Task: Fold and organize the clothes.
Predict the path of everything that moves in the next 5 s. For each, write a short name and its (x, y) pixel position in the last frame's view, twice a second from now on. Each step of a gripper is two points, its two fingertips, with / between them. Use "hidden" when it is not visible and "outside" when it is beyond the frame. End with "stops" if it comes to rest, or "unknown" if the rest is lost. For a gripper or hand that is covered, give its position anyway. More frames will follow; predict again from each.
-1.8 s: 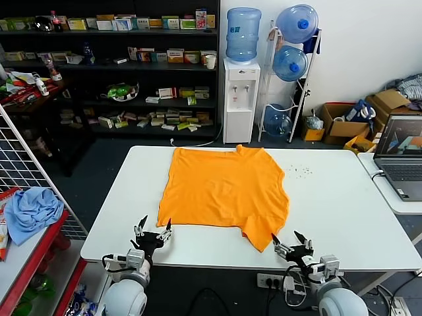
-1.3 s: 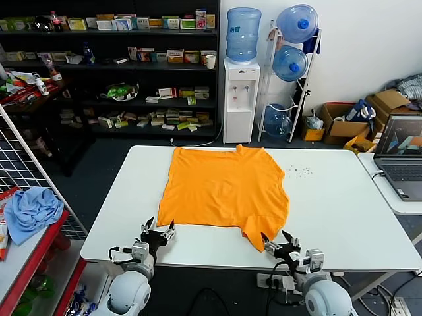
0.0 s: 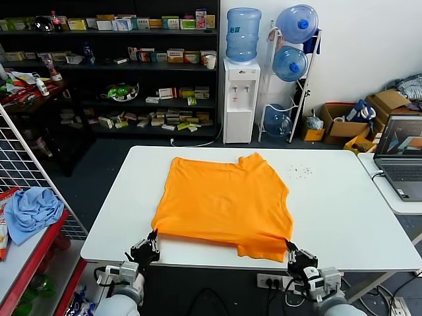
orange T-shirt: (226, 205) (227, 199) (228, 194) (228, 194) (228, 194) (228, 194) (228, 195) (226, 196) (226, 197) (227, 199) (231, 206)
robot's left gripper: (155, 229)/(157, 229) (161, 224)/(162, 224) (164, 209)/(165, 209) (160, 203)/(170, 206) (149, 212)/(172, 217) (153, 215)/(168, 218) (160, 219)/(163, 219) (162, 225)/(163, 225) (163, 227)/(164, 227) (163, 228)/(164, 229) (161, 232)/(162, 233)
robot's right gripper: (290, 242)/(288, 242) (291, 225)/(289, 225) (285, 203)/(283, 204) (291, 199)/(278, 201) (308, 220)/(284, 224) (301, 229)/(286, 232) (298, 234)/(296, 234) (304, 232)/(302, 232) (304, 222)/(291, 224) (298, 223)/(292, 224) (305, 227)/(303, 227)

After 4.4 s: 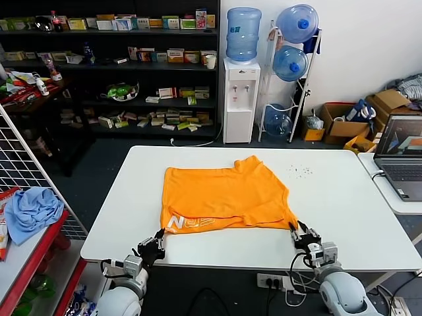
orange T-shirt: (226, 198) (230, 205) (234, 212) (237, 216) (237, 216) (237, 216) (237, 216) (237, 216) (235, 215) (229, 213) (228, 214)
robot's left gripper: (163, 228)/(164, 228) (161, 231)/(163, 231) (163, 247)/(164, 248) (153, 237)/(168, 241) (154, 209)/(178, 216) (163, 185)/(184, 190) (163, 180)/(183, 183) (169, 181)/(188, 183) (176, 185)/(185, 186) (174, 184)/(176, 185) (170, 184)/(171, 184)
robot's right gripper: (299, 223)/(291, 224) (302, 226)/(300, 226) (312, 238)/(310, 238) (326, 239)/(309, 242) (321, 208)/(297, 211) (302, 182)/(282, 184) (282, 176)/(264, 179) (276, 178)/(258, 180) (271, 180)/(263, 181) (270, 179)/(269, 179) (280, 183)/(279, 183)

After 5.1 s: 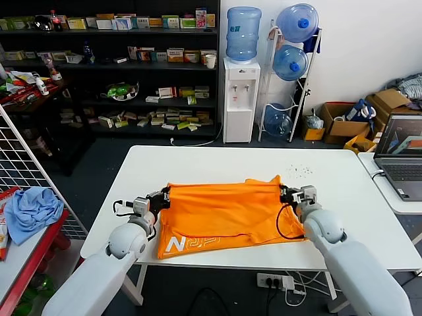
orange T-shirt: (228, 215) (229, 229) (230, 229) (231, 230) (231, 230) (225, 227) (208, 221) (178, 213) (195, 213) (200, 215) (205, 216)
robot's left gripper: (169, 186)/(171, 186) (168, 211)/(169, 212) (162, 217)/(173, 219) (154, 227)/(177, 228) (163, 233)/(177, 234) (170, 228)/(173, 228) (148, 209)/(150, 209) (122, 190)/(124, 190) (167, 190)/(169, 190) (211, 196)/(213, 196) (222, 198)/(233, 197)
robot's right gripper: (284, 188)/(282, 188) (291, 218)/(289, 219) (298, 218)/(286, 221) (304, 213)/(280, 218) (304, 211)/(280, 216) (308, 208)/(283, 212) stops

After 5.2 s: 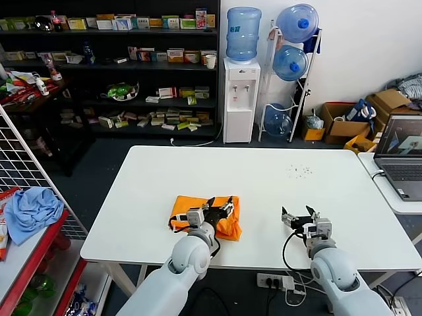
orange T-shirt: (207, 217) (207, 217) (207, 217) (207, 217) (207, 217) (192, 216) (176, 215) (148, 208) (121, 202) (93, 196) (119, 196)
robot's left gripper: (216, 198)/(233, 197) (180, 201)/(201, 202) (162, 206)/(182, 206) (167, 209)/(185, 209) (174, 212)/(189, 212) (182, 210)/(186, 210) (156, 207)/(158, 207) (99, 200)/(101, 200) (54, 176)/(56, 177) (83, 179)/(85, 180) (129, 184)/(131, 185)
robot's right gripper: (308, 208)/(284, 208) (310, 209)/(286, 211) (310, 212)/(286, 213) (311, 211)/(287, 213) (311, 209)/(287, 211) (309, 210)/(285, 212) (300, 212)/(276, 214) (296, 211)/(272, 214) (293, 210)/(269, 213) (295, 214)/(271, 217) (298, 217)/(274, 219)

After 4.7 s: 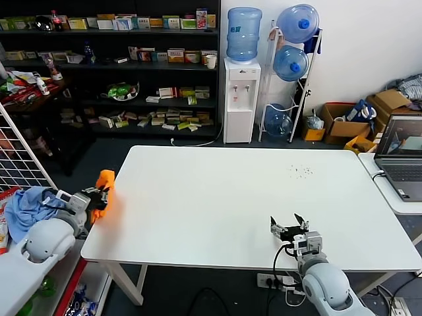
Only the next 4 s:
orange T-shirt: (102, 196) (131, 196) (177, 207) (199, 209) (217, 210) stops
robot's left gripper: (102, 183)/(104, 185) (146, 190)/(148, 191) (199, 206)/(201, 207) (237, 202)/(239, 203) (237, 185)/(252, 186) (203, 184)/(227, 189) (162, 187)/(186, 193) (139, 186)/(166, 192) (131, 189)/(158, 195)
robot's right gripper: (296, 215)/(272, 218) (300, 218)/(276, 221) (308, 223)/(283, 225) (312, 222)/(287, 224) (310, 219)/(285, 220) (315, 204)/(289, 207) (315, 197)/(289, 200) (330, 196)/(302, 197) (330, 198)/(301, 199)

